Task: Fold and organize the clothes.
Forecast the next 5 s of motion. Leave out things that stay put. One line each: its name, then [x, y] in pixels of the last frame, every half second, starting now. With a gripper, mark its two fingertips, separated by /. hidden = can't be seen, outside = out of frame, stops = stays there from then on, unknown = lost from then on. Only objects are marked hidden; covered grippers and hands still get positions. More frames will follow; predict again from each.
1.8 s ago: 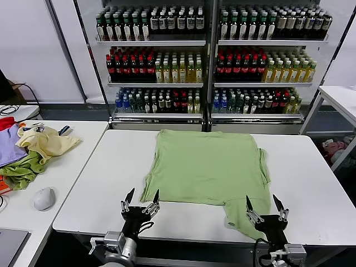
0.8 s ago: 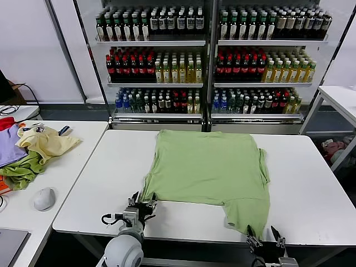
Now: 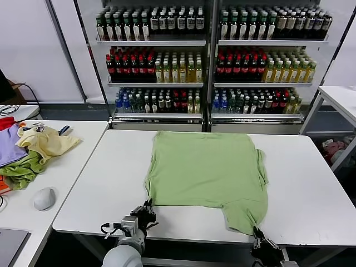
light green shirt: [207, 174] [207, 169] [207, 162] [207, 159] [206, 159] [206, 159] [206, 159] [206, 159] [205, 162] [204, 174] [201, 185]
robot's left gripper: [149, 198]/[150, 198] [147, 182]/[148, 182] [150, 173]/[151, 173] [152, 166]/[154, 166] [147, 164]/[155, 165] [140, 170]/[159, 173] [148, 172]/[160, 174] [154, 175]/[156, 175] [151, 179]/[152, 179] [149, 198]/[150, 198] [132, 208]/[135, 209]
robot's right gripper: [256, 223]/[254, 223] [262, 190]/[260, 190] [265, 167]/[263, 167] [261, 160]/[259, 160] [262, 161]/[253, 162] [278, 175]/[257, 175] [269, 182]/[255, 181] [257, 185]/[255, 185] [259, 188]/[257, 188] [263, 202]/[261, 202] [267, 207]/[258, 208]

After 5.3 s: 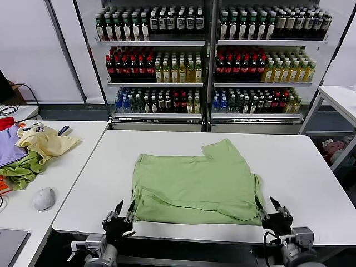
light green shirt: [198, 188] [198, 188] [198, 188] [198, 188] [197, 188] [195, 187] [194, 189] [194, 193] [195, 196] [195, 197] [191, 197]
robot's left gripper: [122, 202]/[133, 202] [122, 177]/[144, 178] [130, 157]/[149, 158] [130, 156]/[148, 157] [137, 158]/[148, 158] [141, 159]/[142, 159] [139, 156]/[140, 156] [138, 169]/[139, 169] [137, 178]/[143, 178] [130, 187]/[149, 187] [130, 192]/[143, 191]
robot's right gripper: [271, 193]/[253, 195] [255, 161]/[234, 163] [242, 143]/[224, 144] [238, 144]/[221, 145] [232, 151]/[221, 151] [228, 153]/[227, 153] [233, 148]/[231, 148] [243, 159]/[241, 159] [250, 177]/[244, 176] [261, 183]/[242, 183] [263, 186]/[241, 186]

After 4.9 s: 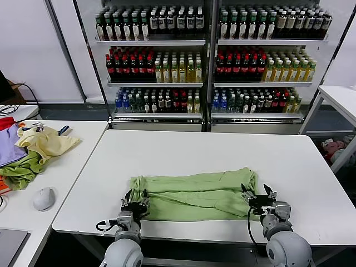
light green shirt: [195, 197] [176, 195] [157, 193] [166, 193] [174, 192] [180, 192] [180, 193] [180, 193] [173, 192] [154, 187] [126, 177]
robot's left gripper: [130, 192]/[145, 191] [132, 195]/[135, 195] [100, 181]/[102, 181] [116, 164]/[117, 163] [171, 165]/[172, 165] [195, 173]/[203, 170] [147, 179]/[166, 175] [138, 190]/[157, 188] [148, 191]/[155, 191] [130, 181]/[131, 180] [91, 152]/[92, 151]
robot's right gripper: [263, 186]/[241, 186] [264, 186]/[241, 186] [267, 181]/[244, 181] [266, 181]/[243, 180] [268, 180]/[246, 179] [265, 178]/[243, 178] [261, 177]/[239, 177] [259, 177]/[237, 177] [261, 177]/[239, 177] stops

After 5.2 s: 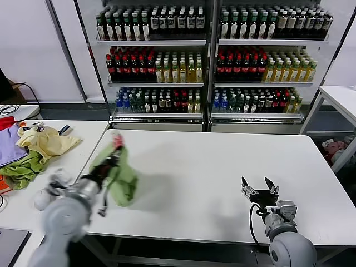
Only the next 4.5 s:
light green shirt: [115, 172] [172, 173] [204, 177] [205, 178] [206, 178] [211, 176] [224, 174] stops
robot's left gripper: [114, 149]/[115, 148] [191, 157]/[192, 156] [226, 161]/[235, 163] [181, 154]/[202, 155] [130, 167]/[152, 164] [123, 175]/[145, 171] [125, 178]/[147, 175] [128, 177]/[151, 175] [131, 176]/[154, 175] [130, 178]/[154, 177]
robot's right gripper: [264, 179]/[241, 179] [273, 180]/[249, 179] [275, 177]/[252, 176] [256, 172]/[234, 172] [239, 169]/[221, 170] [235, 168]/[229, 168] [248, 158]/[245, 158] [265, 154]/[249, 155] [279, 168]/[255, 169] [284, 170]/[260, 171]

